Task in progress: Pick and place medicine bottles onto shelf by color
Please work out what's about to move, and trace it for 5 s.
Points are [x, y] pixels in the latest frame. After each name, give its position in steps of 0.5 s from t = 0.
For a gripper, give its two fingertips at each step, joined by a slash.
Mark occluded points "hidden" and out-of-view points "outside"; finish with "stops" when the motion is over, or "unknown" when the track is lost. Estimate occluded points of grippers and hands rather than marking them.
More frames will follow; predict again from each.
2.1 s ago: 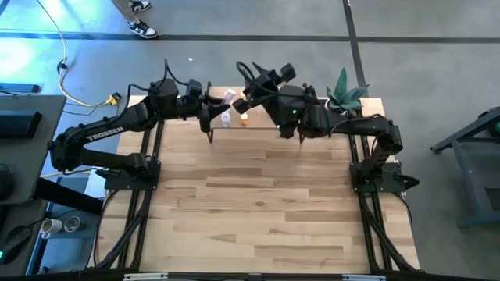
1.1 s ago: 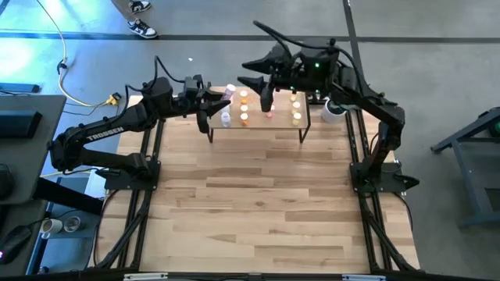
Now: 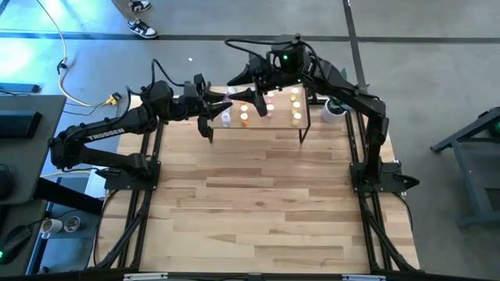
pink medicine bottle with white cap: [229, 95] [229, 95] [229, 95] [229, 95] [238, 89] [258, 80] [284, 89] [284, 102] [280, 118] [276, 119] [272, 120]
robot's left gripper: [232, 98]/[233, 103] [232, 98]/[233, 103] [232, 97]/[233, 102] [231, 95]/[233, 103] [226, 91]/[230, 103] [221, 88]/[225, 101] [221, 87]/[225, 100] stops
robot's right gripper: [229, 96]/[228, 85] [228, 96]/[227, 87] [228, 95]/[228, 89] [228, 95]/[228, 89] [237, 90]/[237, 84] [255, 80]/[256, 74] [280, 89]/[281, 83] [279, 104]/[280, 98] [275, 119]/[277, 114] [267, 117]/[269, 113] [265, 117]/[267, 112]

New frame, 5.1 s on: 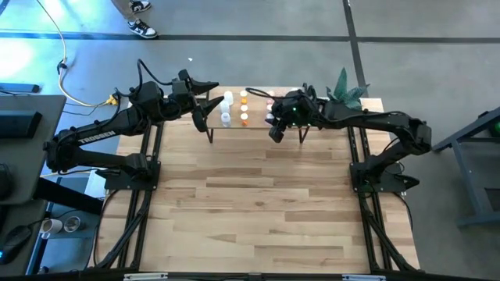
robot's left gripper: [219, 84]/[224, 97] [219, 84]/[224, 97] [219, 84]/[224, 97] [219, 84]/[224, 97] [219, 84]/[224, 97] [219, 84]/[224, 97] [219, 84]/[224, 97] [215, 85]/[219, 97] [201, 104]/[204, 116] [204, 124]/[205, 137] [199, 143]/[199, 154]
robot's right gripper: [266, 119]/[268, 115] [265, 120]/[268, 116] [265, 120]/[268, 116] [266, 120]/[269, 116] [266, 120]/[270, 114] [265, 118]/[269, 112] [266, 116]/[270, 110] [264, 107]/[269, 101] [261, 96]/[266, 90] [258, 102]/[263, 96] [256, 98]/[261, 92]

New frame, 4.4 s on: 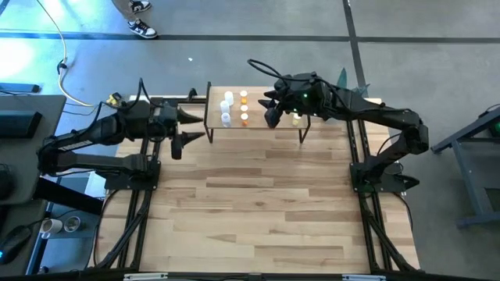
robot's left gripper: [204, 120]/[205, 133] [200, 140]/[200, 152] [193, 149]/[191, 160] [198, 155]/[196, 166] stops
robot's right gripper: [259, 101]/[264, 95] [257, 100]/[262, 94] [262, 91]/[266, 86] [289, 91]/[293, 84] [318, 117]/[321, 111] [314, 144]/[315, 138] [316, 151]/[317, 145] stops

